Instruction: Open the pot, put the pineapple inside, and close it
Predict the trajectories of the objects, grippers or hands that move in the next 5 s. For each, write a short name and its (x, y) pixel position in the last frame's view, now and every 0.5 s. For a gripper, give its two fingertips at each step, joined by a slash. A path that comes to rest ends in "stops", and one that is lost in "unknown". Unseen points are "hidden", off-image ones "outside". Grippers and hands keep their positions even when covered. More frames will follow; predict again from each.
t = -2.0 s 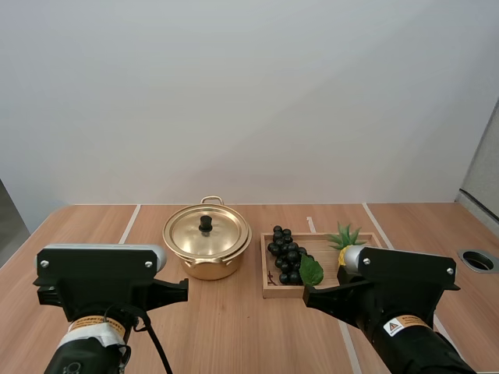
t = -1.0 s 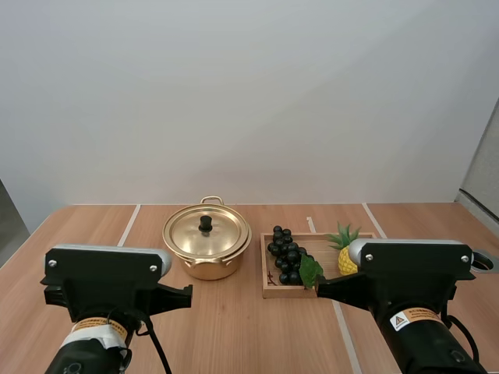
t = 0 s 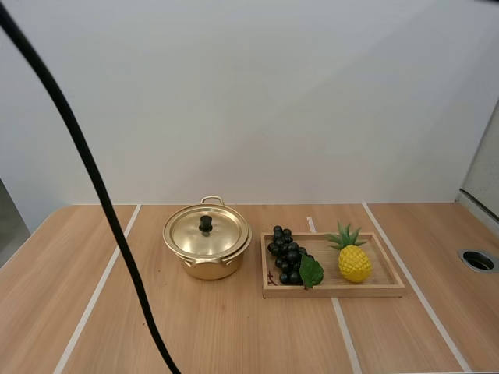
robot's left gripper: outside outside outside (165, 59)/(165, 59) (191, 146)/(191, 146) (184, 186)/(205, 195) (180, 195)/(206, 208) (194, 203)/(218, 219) (194, 212)/(218, 227) (197, 218)/(220, 232) (203, 223)/(212, 228)
robot's right gripper: outside outside outside (395, 69)/(395, 69) (380, 156)/(380, 156) (375, 188)/(375, 188) (373, 188)/(373, 188) stops

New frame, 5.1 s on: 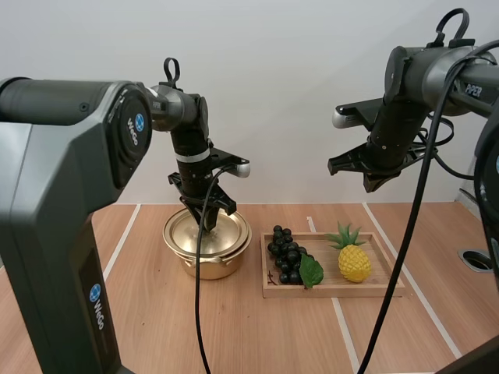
gold pot lid with black knob: (206, 231) (215, 148) (199, 5) (194, 1) (195, 1) (197, 2) (198, 5) (196, 3) (194, 0) hidden hidden
yellow toy pineapple: (352, 257) (352, 257) (352, 257) (352, 257) (352, 257) (352, 257) (352, 257) (355, 248) (359, 210) (338, 101) (239, 118)
robot's left gripper: (203, 223)/(212, 228) (211, 138)/(221, 145) outside outside outside outside outside outside outside outside outside
robot's right gripper: (370, 187)/(370, 187) (366, 202)/(366, 202) (362, 227)/(362, 227) (344, 232)/(382, 229) (339, 248)/(377, 247) (334, 265)/(371, 265) (335, 272)/(371, 271) (340, 275)/(370, 272) (345, 230)/(375, 225) (322, 93)/(354, 91) (215, 141)/(243, 135)

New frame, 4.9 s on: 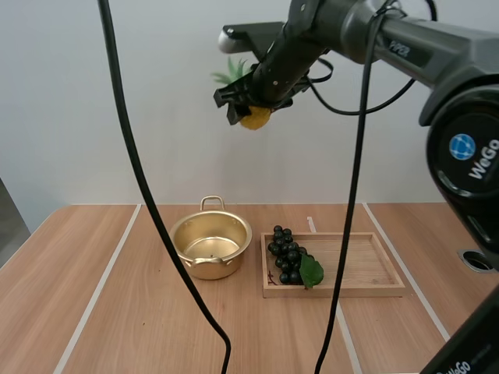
yellow toy pineapple: (247, 100) (217, 182) (222, 224) (221, 233) (217, 236) (215, 239) (215, 241) stops
robot's right gripper: (229, 120)/(258, 115) (201, 196)/(226, 188) (211, 242)/(234, 230) (210, 252)/(232, 241) (208, 256)/(230, 244) (208, 260)/(232, 246) (210, 251)/(233, 236) (202, 183)/(229, 168) (275, 55)/(314, 38) (394, 11)/outside (392, 89)/(393, 89)

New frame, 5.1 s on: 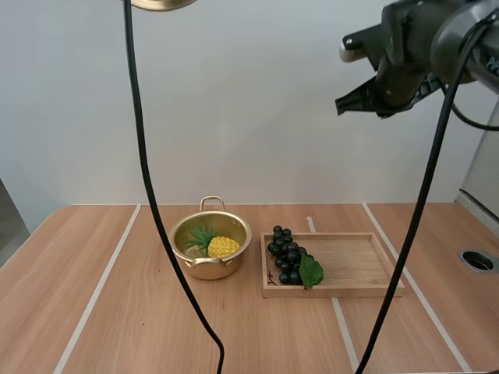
gold pot lid with black knob: (160, 0) (190, 93) (197, 204) (208, 218) (208, 229) stops
robot's left gripper: outside (186, 78)/(198, 87) (193, 198)/(203, 206) (205, 212)/(215, 218) (206, 220)/(215, 227) (207, 224)/(216, 230) (200, 216)/(223, 233) (191, 98)/(221, 121) outside outside outside
robot's right gripper: (386, 110)/(387, 110) (367, 161)/(367, 161) (363, 164)/(364, 164) (363, 164)/(364, 164) (363, 164)/(363, 164) (362, 168)/(362, 168) (361, 169)/(361, 169) (361, 169)/(361, 169) (362, 161)/(362, 161) (394, 78)/(394, 78) outside

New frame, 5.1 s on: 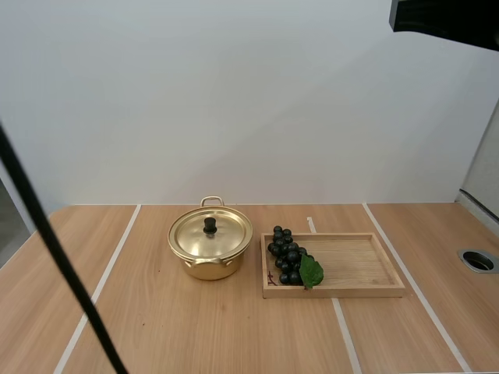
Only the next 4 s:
robot's left gripper: outside outside (36, 97)/(36, 97) (134, 224)/(134, 224) (134, 242)/(134, 242) (134, 251)/(134, 251) (127, 267)/(127, 267) (141, 267)/(141, 267) (136, 267)/(136, 267)
robot's right gripper: outside outside (455, 44)/(455, 44) (407, 173)/(407, 173) (379, 240)/(380, 240) (376, 263)/(376, 263) (382, 278)/(382, 278) stops

